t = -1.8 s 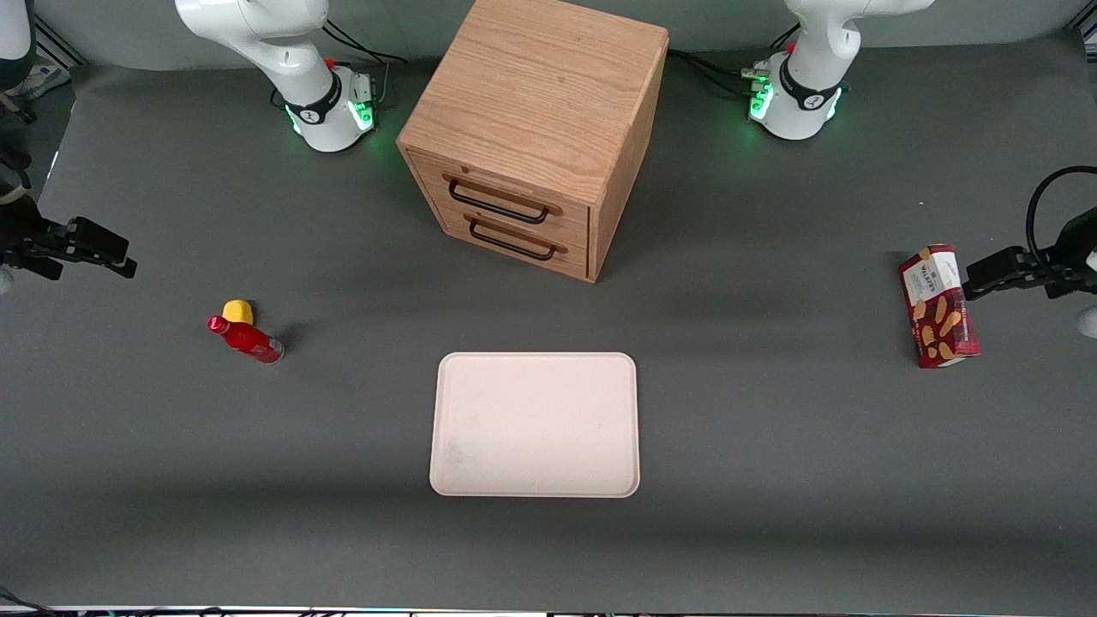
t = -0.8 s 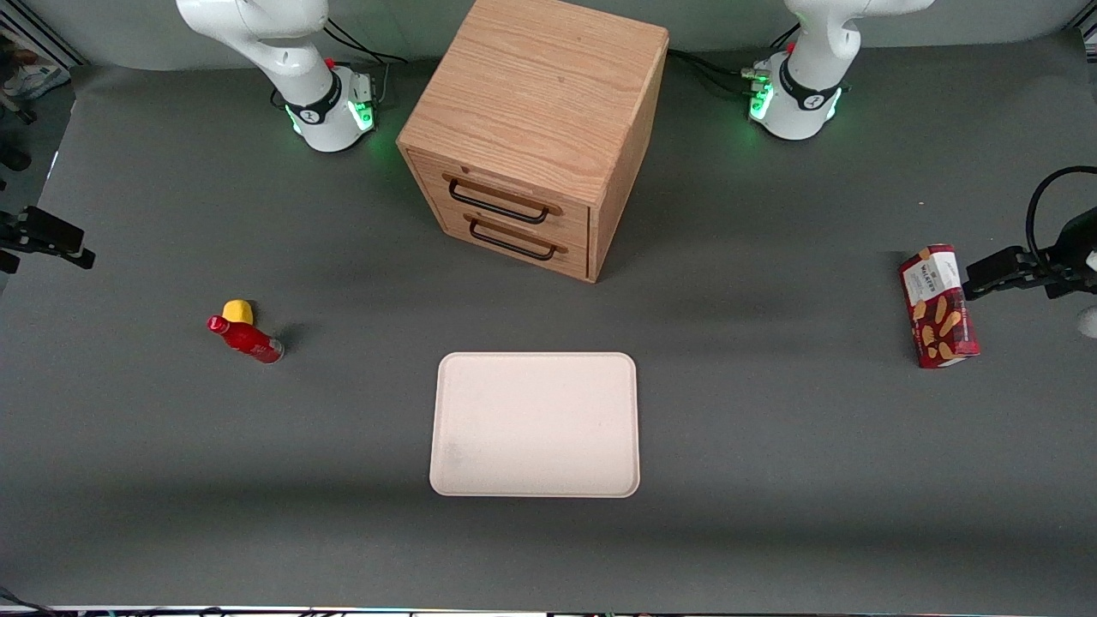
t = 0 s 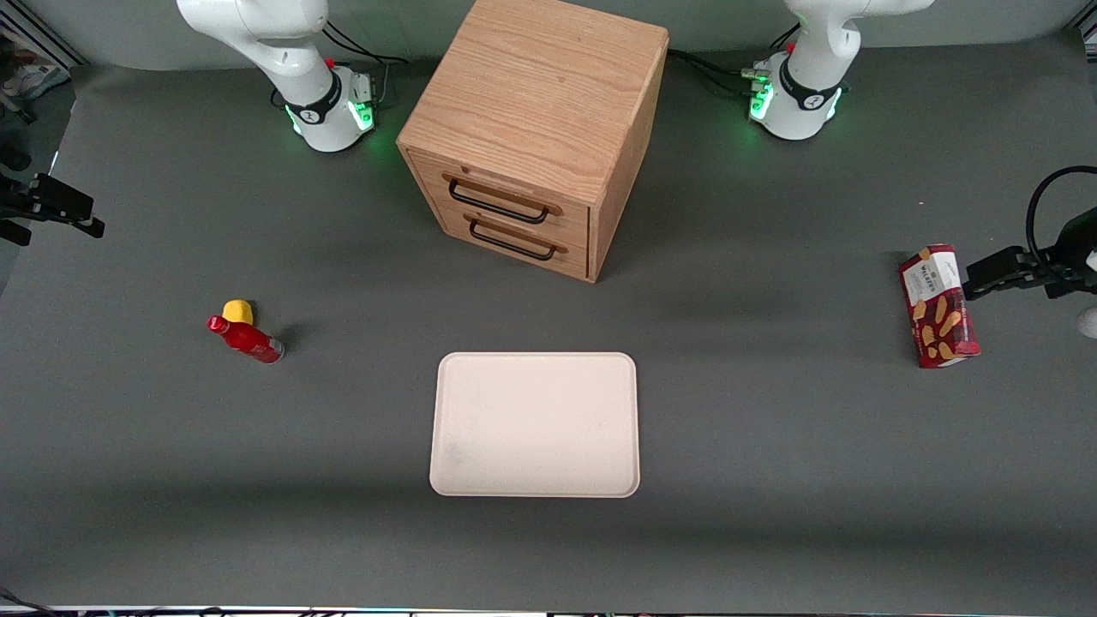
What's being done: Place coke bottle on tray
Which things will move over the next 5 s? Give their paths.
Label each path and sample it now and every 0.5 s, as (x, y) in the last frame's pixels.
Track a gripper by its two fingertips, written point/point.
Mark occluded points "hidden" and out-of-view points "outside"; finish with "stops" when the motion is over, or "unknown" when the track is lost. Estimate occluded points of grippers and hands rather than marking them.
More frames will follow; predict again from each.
red coke bottle: (249, 339) (249, 339) (249, 339) (249, 339) (249, 339) (249, 339) (248, 340) (222, 334) (201, 320) (194, 306) (193, 294)
gripper: (33, 240)/(101, 233) (85, 271)/(146, 263) (141, 309)/(196, 301) (180, 330)/(230, 324) (195, 330)/(243, 324) (204, 330)/(242, 325) (217, 330)/(233, 328) (192, 329)/(209, 327) (125, 302)/(145, 299) (57, 256)/(80, 252) (148, 285)/(171, 280)

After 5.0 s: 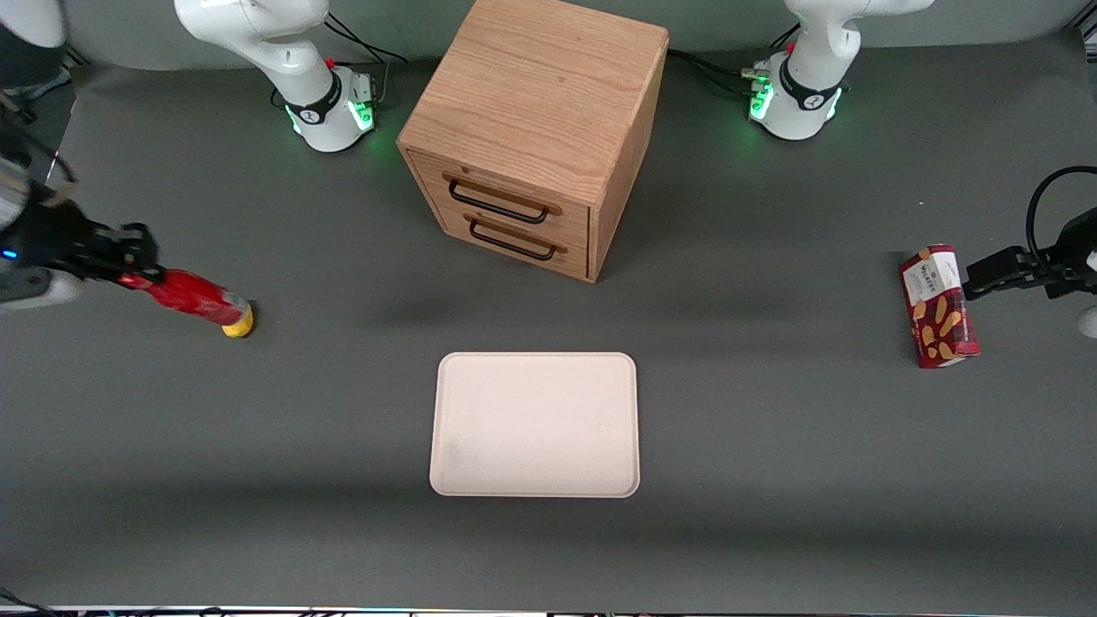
red coke bottle: (187, 293) (306, 312) (411, 333) (427, 369) (444, 405) (452, 418) stops
gripper: (140, 282)/(164, 278) (287, 312)/(310, 311) (388, 314)/(410, 316) (410, 337)/(431, 339) (423, 393)/(443, 395) (430, 411)/(448, 413) (434, 410)/(451, 412) (434, 410)/(452, 413) (430, 411)/(457, 415) (416, 409)/(468, 417) (412, 406)/(465, 414)

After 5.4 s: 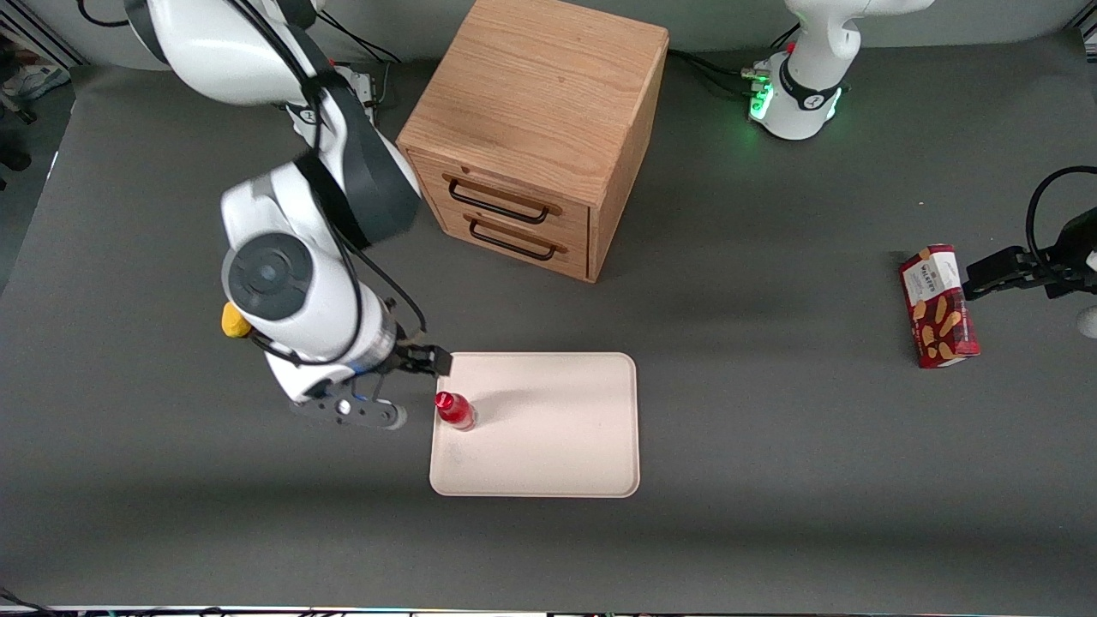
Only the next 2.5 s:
gripper: (376, 361)/(435, 369) (275, 288)/(341, 296) (147, 273)/(211, 269) (128, 246)/(190, 241) (94, 263)/(157, 257) (83, 276)/(148, 271)

